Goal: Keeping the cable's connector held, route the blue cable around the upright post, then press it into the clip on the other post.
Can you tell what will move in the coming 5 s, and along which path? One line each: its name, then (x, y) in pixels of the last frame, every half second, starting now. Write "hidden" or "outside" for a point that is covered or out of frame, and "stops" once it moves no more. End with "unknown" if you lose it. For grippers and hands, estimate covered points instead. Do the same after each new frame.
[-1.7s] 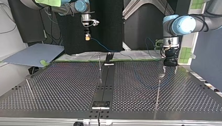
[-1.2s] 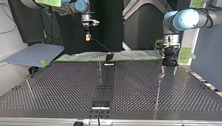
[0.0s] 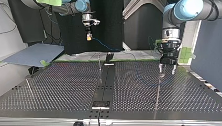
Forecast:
robot's left gripper: (167, 71) (169, 70) (177, 75) (168, 74) (160, 65) (162, 68) (159, 69) (159, 69) (166, 68) (167, 68) (159, 68)

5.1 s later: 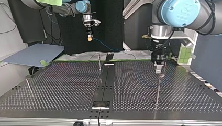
robot's left gripper: (157, 68) (148, 66) (149, 71) (146, 77) (143, 81) (143, 83) (143, 84) (147, 85) (146, 85) (143, 83) (145, 82)

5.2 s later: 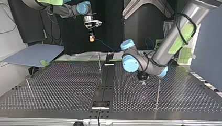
robot's left gripper: (145, 81) (142, 75) (141, 74) (138, 68) (138, 66) (137, 65) (135, 64) (136, 59) (133, 55) (131, 53) (127, 51)

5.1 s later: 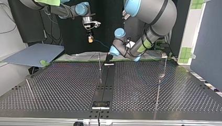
robot's left gripper: (127, 51) (123, 50) (121, 51) (120, 49) (116, 49) (113, 49) (112, 49) (111, 51) (112, 50) (111, 50) (110, 50)

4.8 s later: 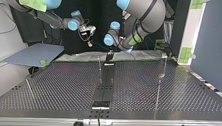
robot's left gripper: (110, 50) (109, 50) (107, 49) (107, 49) (107, 49) (109, 48) (109, 47) (109, 47) (108, 46) (107, 47) (106, 49)
robot's right gripper: (91, 43) (91, 44) (92, 44) (92, 43) (92, 44) (90, 44) (89, 45) (89, 43) (87, 45) (84, 47) (84, 49)

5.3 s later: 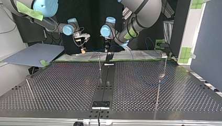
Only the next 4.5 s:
robot's left gripper: (105, 51) (104, 53) (103, 52) (104, 52) (104, 53) (105, 53) (105, 53) (104, 53) (103, 54) (103, 56)
robot's right gripper: (84, 51) (84, 52) (83, 53) (84, 53) (84, 54) (84, 55) (84, 56) stops

